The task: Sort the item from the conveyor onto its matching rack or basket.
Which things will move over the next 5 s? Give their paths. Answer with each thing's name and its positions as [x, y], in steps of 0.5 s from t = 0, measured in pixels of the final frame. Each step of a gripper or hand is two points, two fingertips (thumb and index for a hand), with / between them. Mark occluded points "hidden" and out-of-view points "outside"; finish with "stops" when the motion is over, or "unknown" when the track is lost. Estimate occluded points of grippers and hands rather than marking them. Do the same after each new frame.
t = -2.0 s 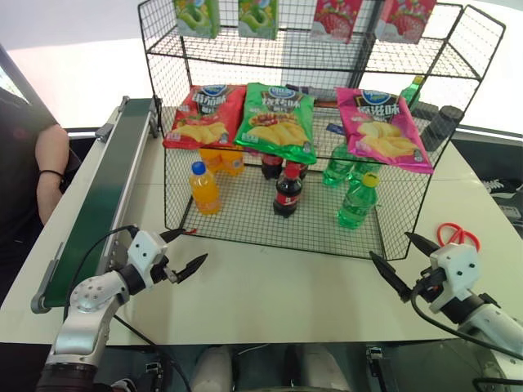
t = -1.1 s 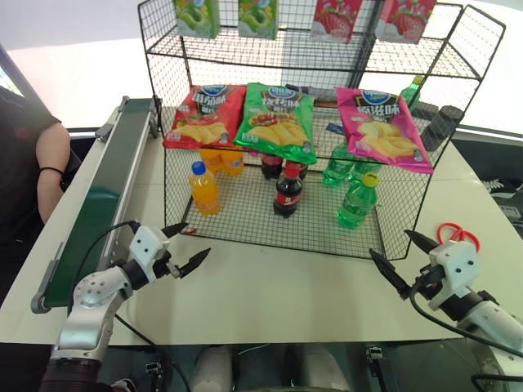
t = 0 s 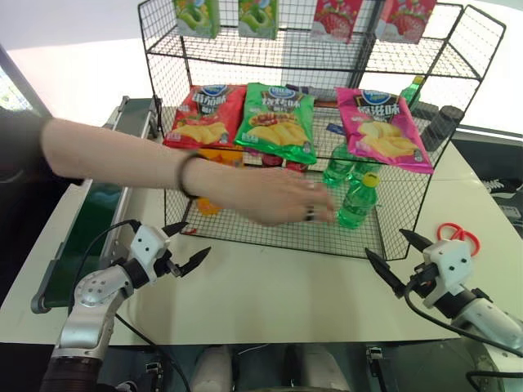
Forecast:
green soda bottle with yellow cap: [358, 203] [358, 203] [330, 216] [238, 153] [145, 89] [117, 78] [120, 91] [113, 103] [107, 115] [99, 132] [90, 149]
left gripper: [189, 222]/[212, 247] [190, 221]/[213, 246] [191, 221]/[214, 246] [185, 219]/[209, 242] [179, 216]/[204, 238] [118, 199]/[150, 205] [80, 212]/[119, 209] [70, 215]/[109, 209] [71, 215]/[110, 209] [72, 212]/[110, 205] [65, 212]/[104, 204]
right gripper: [364, 247]/[399, 229] [364, 247]/[399, 227] [365, 246]/[399, 227] [359, 243]/[393, 224] [354, 240]/[387, 220] [328, 232]/[358, 209] [270, 246]/[294, 216] [246, 259]/[265, 220] [247, 261]/[265, 222] [245, 259]/[263, 220] [244, 257]/[263, 220]
human hand: [315, 193]/[331, 189] [366, 170]/[387, 164] [327, 198]/[348, 189] [227, 133]/[245, 125] [127, 68]/[142, 62] [97, 58]/[109, 52] [46, 81]/[63, 79] [52, 223]/[43, 238] [54, 220]/[44, 237] [51, 219]/[41, 235] [50, 219]/[40, 235]

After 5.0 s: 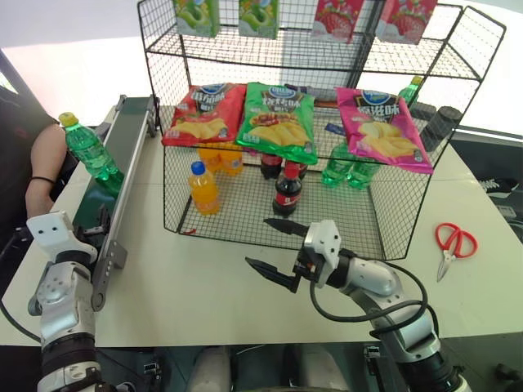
green soda bottle with yellow cap: [90, 149] [78, 170] [68, 190] [67, 192] [161, 188] [247, 221] [266, 228] [344, 209] [359, 197] stops
left gripper: [65, 212]/[104, 204] [63, 212]/[101, 204] [62, 209]/[98, 201] [64, 206]/[99, 198] [149, 195]/[185, 204] [238, 217]/[260, 244] [258, 215]/[275, 253] [248, 212]/[269, 239] [259, 212]/[280, 238] [261, 215]/[282, 243] [239, 212]/[259, 239]
right gripper: [244, 257]/[263, 220] [243, 259]/[261, 220] [243, 260]/[261, 221] [243, 260]/[261, 221] [243, 255]/[261, 217] [247, 246]/[267, 213] [253, 240]/[274, 214] [328, 210]/[360, 204] [345, 194]/[378, 197] [343, 197]/[380, 198] [333, 228]/[370, 212]

